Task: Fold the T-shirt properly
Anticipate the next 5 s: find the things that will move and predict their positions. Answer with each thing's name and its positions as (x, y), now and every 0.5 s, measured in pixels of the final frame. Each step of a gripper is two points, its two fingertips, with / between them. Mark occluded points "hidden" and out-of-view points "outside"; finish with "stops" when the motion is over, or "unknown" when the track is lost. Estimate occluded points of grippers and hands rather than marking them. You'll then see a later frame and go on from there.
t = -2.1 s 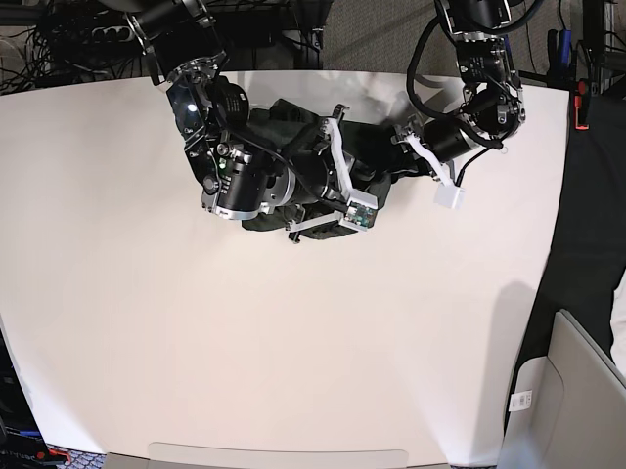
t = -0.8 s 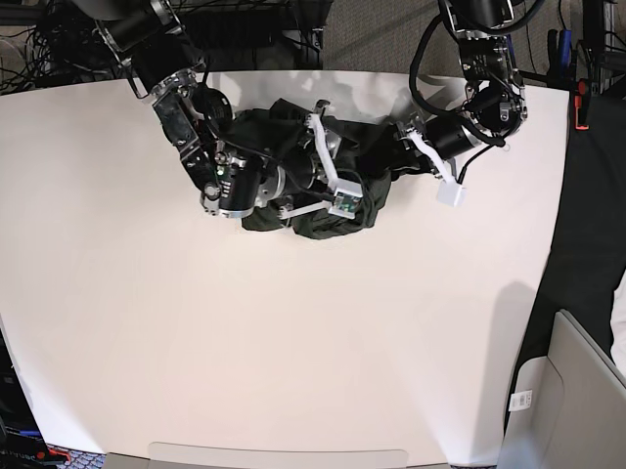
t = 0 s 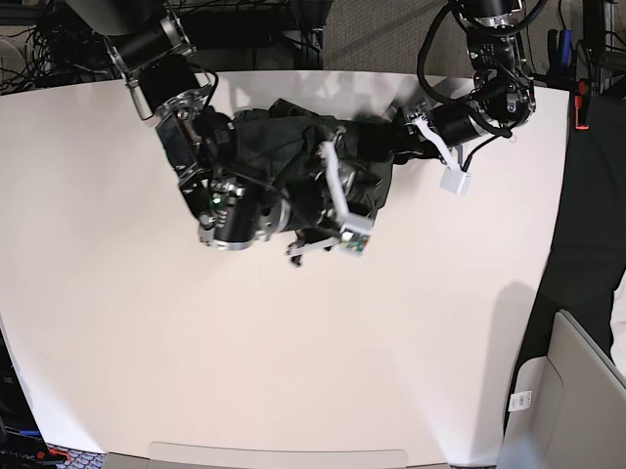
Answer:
robot's left gripper: (386, 154)/(371, 151) (414, 166)/(393, 159) (367, 157)/(345, 143) (367, 167)/(345, 154) (377, 145)/(352, 133) (368, 140)/(345, 131) (367, 138)/(345, 129) (396, 147)/(369, 136) (372, 153)/(342, 145) (362, 146)/(330, 142) (348, 145)/(317, 140)
robot's right gripper: (374, 174)/(366, 198) (255, 213)/(242, 233) (238, 204)/(223, 222) (234, 202)/(219, 220) (312, 188)/(309, 198) (331, 165)/(329, 175) (388, 161)/(385, 171) (304, 245)/(299, 254) (233, 240)/(227, 247) stops

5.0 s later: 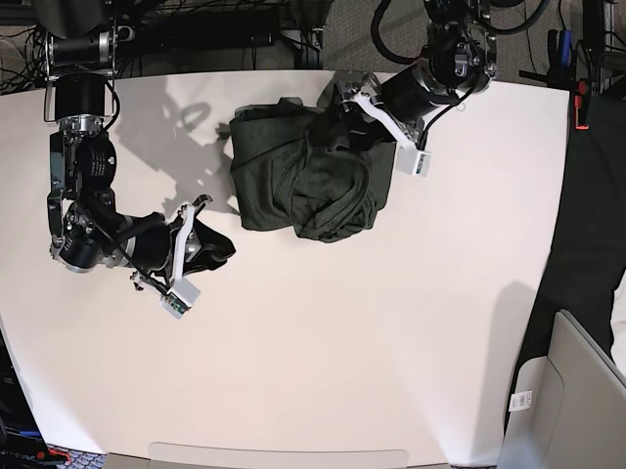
dark green T-shirt: (311, 170) (311, 170) (310, 170) (311, 170) (316, 171) (327, 169) (333, 167) (332, 167) (332, 167) (337, 168) (347, 170)
robot's left gripper: (349, 144)/(318, 140) (343, 136)/(312, 133) (339, 146)/(316, 143) (332, 151)/(328, 150) (378, 165)/(376, 165) (406, 163)/(404, 163) (403, 139)/(401, 139) (416, 149)/(400, 151) (445, 154)/(429, 155) (430, 155)/(414, 156) (424, 151)/(407, 151)
robot's right gripper: (229, 243)/(223, 250) (229, 244)/(223, 251) (229, 244)/(222, 251) (227, 244)/(221, 251) (227, 244)/(221, 251) (225, 244)/(219, 251) (239, 259)/(232, 267) (340, 264)/(331, 292) (344, 219)/(341, 247) (341, 197)/(339, 223) (378, 201)/(375, 227)

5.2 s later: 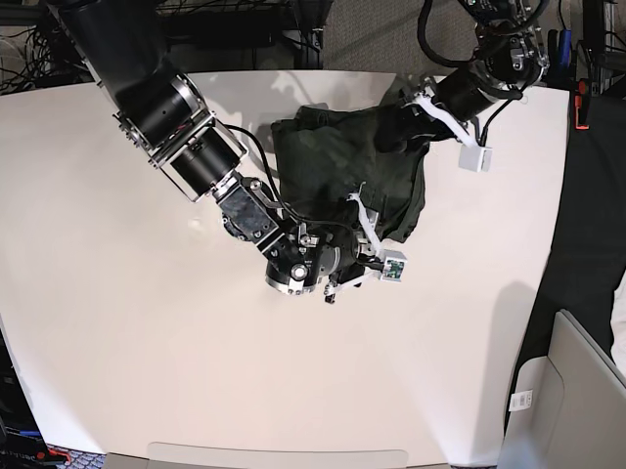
dark green T-shirt: (351, 171) (352, 171) (353, 170) (339, 188) (339, 196) (338, 199) (338, 199) (340, 202) (343, 204) (322, 211) (272, 225)
robot's left gripper: (397, 145)/(380, 143) (377, 125)/(364, 122) (380, 131)/(367, 130) (388, 179)/(377, 179) (387, 229)/(374, 228) (437, 222)/(424, 221) (500, 203)/(488, 206) (499, 183)/(487, 185) (493, 184)/(480, 185) (503, 184)/(490, 186) (504, 184)/(491, 186)
robot's right gripper: (374, 218)/(368, 242) (334, 256)/(324, 280) (314, 208)/(303, 231) (271, 183)/(263, 209) (263, 184)/(252, 210) (331, 164)/(326, 187) (364, 148)/(361, 170) (361, 162)/(356, 182) (396, 180)/(390, 200) (375, 200)/(367, 218) (316, 223)/(306, 239)

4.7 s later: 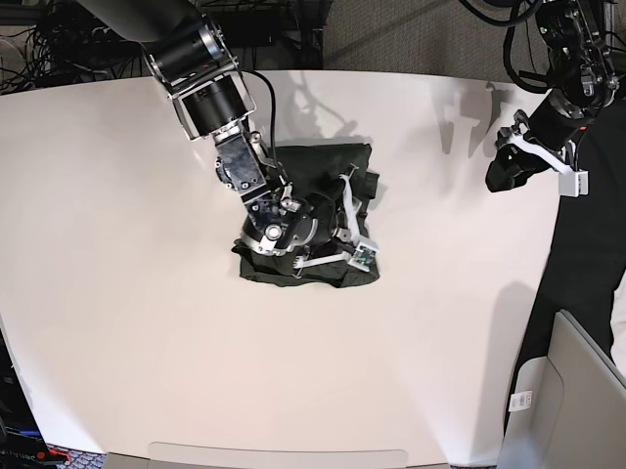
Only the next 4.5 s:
dark green T-shirt: (307, 216) (248, 231) (195, 233) stops
robot's left gripper: (504, 184)/(491, 186) (504, 184)/(491, 186) (504, 184)/(491, 186) (501, 182)/(487, 183) (514, 141)/(499, 141) (501, 67)/(496, 67) (493, 13)/(488, 14) (476, 5)/(470, 5) outside outside
robot's right gripper: (354, 210)/(345, 227) (288, 230)/(278, 246) (241, 235)/(231, 251) (273, 188)/(262, 208) (189, 158)/(181, 167) (120, 84)/(112, 90) outside/(90, 5) outside outside (219, 1)/(211, 2)

